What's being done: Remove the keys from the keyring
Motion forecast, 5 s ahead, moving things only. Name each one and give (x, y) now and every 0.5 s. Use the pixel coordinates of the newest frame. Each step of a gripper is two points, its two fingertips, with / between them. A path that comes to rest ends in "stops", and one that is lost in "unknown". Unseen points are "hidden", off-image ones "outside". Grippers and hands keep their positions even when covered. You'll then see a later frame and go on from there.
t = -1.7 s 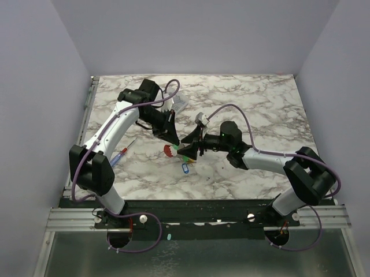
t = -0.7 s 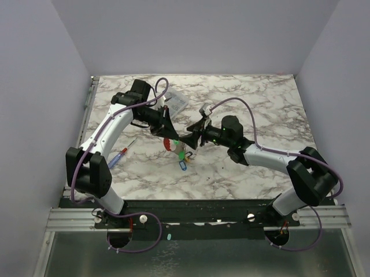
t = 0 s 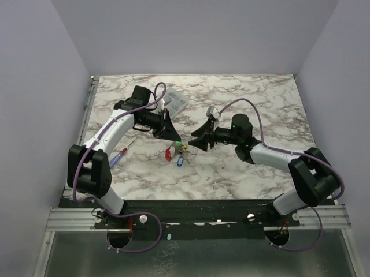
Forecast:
metal keyring plate with red handle: (175, 151) (175, 150) (175, 149) (177, 150) (179, 151) (179, 150) (180, 150) (181, 152) (182, 152) (187, 146) (194, 140)
key with green tag: (179, 143) (180, 142) (180, 141) (181, 140) (181, 142) (179, 140) (177, 140) (175, 141) (169, 140) (155, 140) (147, 144)
key with blue tag: (180, 161) (179, 160) (178, 158) (179, 157) (179, 157) (179, 158) (179, 158) (179, 158) (180, 158) (182, 157) (192, 151)
robot's left gripper: (180, 139)/(181, 139) (182, 138)/(183, 138) (183, 137)/(183, 137) (183, 137)/(183, 137) (183, 138)/(183, 138) (180, 135)/(181, 135) (178, 135)/(178, 135) (177, 137)/(177, 137) (172, 136)/(173, 136) (159, 136)/(159, 136) (149, 142)/(149, 142)
robot's right gripper: (188, 142)/(191, 134) (178, 150)/(180, 142) (179, 144)/(183, 136) (176, 144)/(181, 136) (177, 138)/(181, 132) (181, 135)/(181, 135) (182, 135)/(182, 134) (182, 136)/(182, 135) (184, 138)/(184, 138) (189, 131)/(189, 130) (199, 124)/(199, 124)

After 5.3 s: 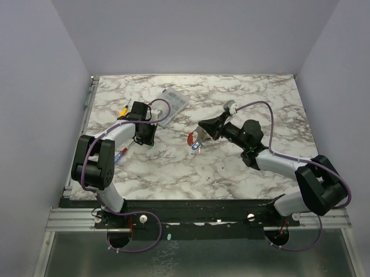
metal keyring plate with red handle: (197, 136) (197, 140) (196, 140) (196, 137) (195, 133) (192, 127) (188, 126) (192, 133) (195, 138) stops
key with green tag: (150, 145) (158, 148) (162, 148) stops
key with green tag: hidden hidden hidden hidden hidden (203, 134) (200, 135) (203, 142) (203, 144) (204, 146) (206, 148)
key with blue tag: (195, 147) (193, 149) (193, 149) (193, 149) (191, 150) (193, 149) (187, 150) (188, 156) stops
key with yellow tag: hidden hidden hidden hidden hidden (199, 144) (192, 145) (194, 153) (196, 155) (198, 155) (199, 155)
key with black tag: hidden (206, 141) (206, 141) (204, 142) (202, 143) (197, 146) (191, 149) (193, 156) stops
robot's left gripper: (153, 144)/(153, 144) (157, 144)/(164, 146) (163, 131)/(176, 139) (180, 131)/(191, 141) (192, 131)/(195, 135) (191, 121)/(192, 122) (188, 122)/(188, 123) (193, 131)/(193, 132) (196, 134)/(196, 135) stops
robot's right gripper: (199, 122)/(200, 121) (201, 124)/(201, 124) (201, 124)/(201, 123) (200, 122)/(200, 122) (200, 119)/(201, 118) (207, 117)/(212, 113) (218, 128)/(224, 114) (214, 146)/(216, 129) (208, 153)/(208, 135) (205, 154)/(204, 140) (204, 152)/(203, 144)

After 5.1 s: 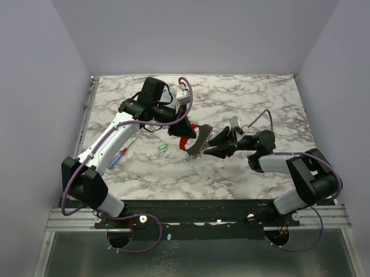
metal keyring plate with red handle: (196, 140) (194, 138) (193, 140) (194, 151) (196, 155) (198, 156) (200, 156) (200, 154) stops
key with green tag: (206, 148) (207, 148) (209, 148) (212, 152) (214, 155) stops
key with blue tag: (188, 158) (188, 159) (189, 162) (188, 175) (189, 175) stops
key with yellow tag: (199, 155) (198, 155) (199, 155) (195, 172) hidden hidden hidden hidden hidden hidden hidden
key with black tag: (195, 157) (195, 156) (195, 158) (197, 174) (200, 172) (200, 173) (200, 174) (199, 173) (199, 172) (199, 170) (199, 169)
robot's left gripper: (197, 135)/(197, 136) (195, 133)/(195, 134) (193, 134)/(193, 135) (194, 145)/(194, 145) (196, 150)/(196, 150) (186, 142)/(195, 145) (179, 123)/(189, 129) (193, 136)/(197, 147) (202, 144)/(204, 154) (208, 146)/(209, 151) (207, 146)/(207, 146)
robot's right gripper: (204, 151)/(203, 145) (204, 148)/(204, 147) (207, 147)/(207, 146) (209, 145)/(209, 144) (213, 154)/(213, 154) (211, 150)/(211, 150) (210, 151)/(210, 151) (209, 148)/(209, 148) (210, 150)/(210, 150) (210, 150)/(210, 150) (213, 150)/(213, 149)

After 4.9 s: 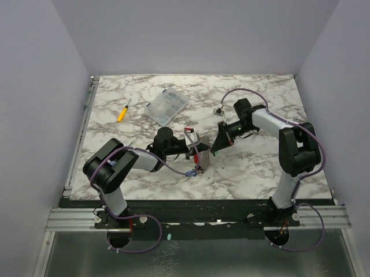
metal keyring plate with red handle: (202, 153) (201, 151) (201, 151) (202, 154) (203, 154) (206, 152) (206, 152) (205, 154) (206, 153) (205, 149) (205, 146)
key with blue tag: (191, 173) (193, 173) (194, 173) (194, 173) (194, 173) (194, 173) (194, 173) (194, 173) (196, 172) (200, 170) (203, 168)
key with black tag: (199, 169) (199, 167) (198, 167) (199, 168) (202, 171) (203, 171) (202, 168) (203, 169) (206, 167) (213, 164) (218, 161)
robot's left gripper: (208, 147)/(208, 147) (206, 145)/(206, 145) (205, 143)/(206, 144) (205, 140)/(205, 140) (199, 135)/(200, 137) (201, 135)/(203, 142) (206, 140)/(208, 148) (209, 144)/(210, 151) (208, 146)/(208, 146) (205, 141)/(205, 141) (205, 142)/(205, 142)

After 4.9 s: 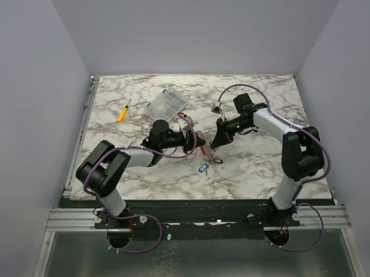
key with green tag: (216, 148) (215, 150) (214, 147) (213, 141) (214, 143) (213, 143) (213, 143) (213, 145) (213, 145) (213, 145) (217, 144)
robot's left gripper: (205, 142)/(205, 142) (206, 142)/(206, 142) (202, 139)/(203, 141) (196, 133)/(199, 141) (202, 133)/(204, 142) (206, 138)/(207, 147) (207, 140)/(207, 145) (208, 139)/(209, 145) (209, 141)/(209, 142) (210, 140)/(210, 143) (208, 137)/(208, 137)
robot's right gripper: (212, 146)/(212, 146) (211, 148)/(211, 148) (210, 145)/(210, 145) (210, 138)/(210, 138) (210, 142)/(210, 142) (209, 141)/(209, 141) (209, 143)/(209, 143) (209, 143)/(209, 143) (210, 143)/(210, 142) (209, 143)/(209, 142) (215, 139)/(215, 138)

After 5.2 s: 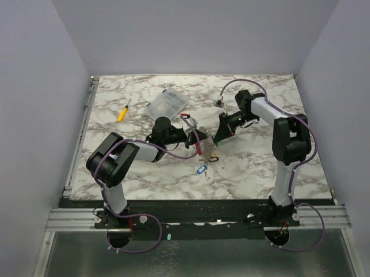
metal keyring plate with red handle: (203, 144) (201, 150) (202, 146) (203, 143) (203, 141) (203, 140) (203, 139) (207, 147) (208, 150) (211, 154) (211, 154)
key with green tag: (219, 143) (216, 145) (215, 142) (213, 140) (213, 140) (214, 141) (212, 141) (208, 142) (208, 148) (209, 153) (209, 154)
key with yellow tag: (213, 156) (215, 163) (215, 159) (215, 155) (212, 156) (212, 155) (210, 154) (210, 159) (211, 165) (216, 167) (216, 167)
key with black tag: (214, 159) (213, 169) (213, 164) (212, 161) (211, 163) (211, 162) (211, 161) (210, 167) (206, 174) (204, 178) (204, 178)
robot's left gripper: (207, 136)/(207, 136) (205, 130)/(205, 130) (196, 122)/(199, 130) (204, 133)/(206, 143) (206, 134)/(208, 140) (205, 133)/(205, 133) (203, 132)/(203, 132) (202, 138)/(202, 138) (195, 145)/(196, 145) (190, 136)/(194, 143) (195, 143)/(196, 153)
robot's right gripper: (214, 141)/(214, 141) (212, 142)/(212, 142) (211, 135)/(211, 134) (208, 138)/(208, 138) (208, 138)/(208, 138) (211, 139)/(211, 139) (208, 138)/(208, 138) (203, 139)/(203, 139) (203, 145)/(203, 145) (204, 151)/(204, 151) (205, 152)/(205, 152)

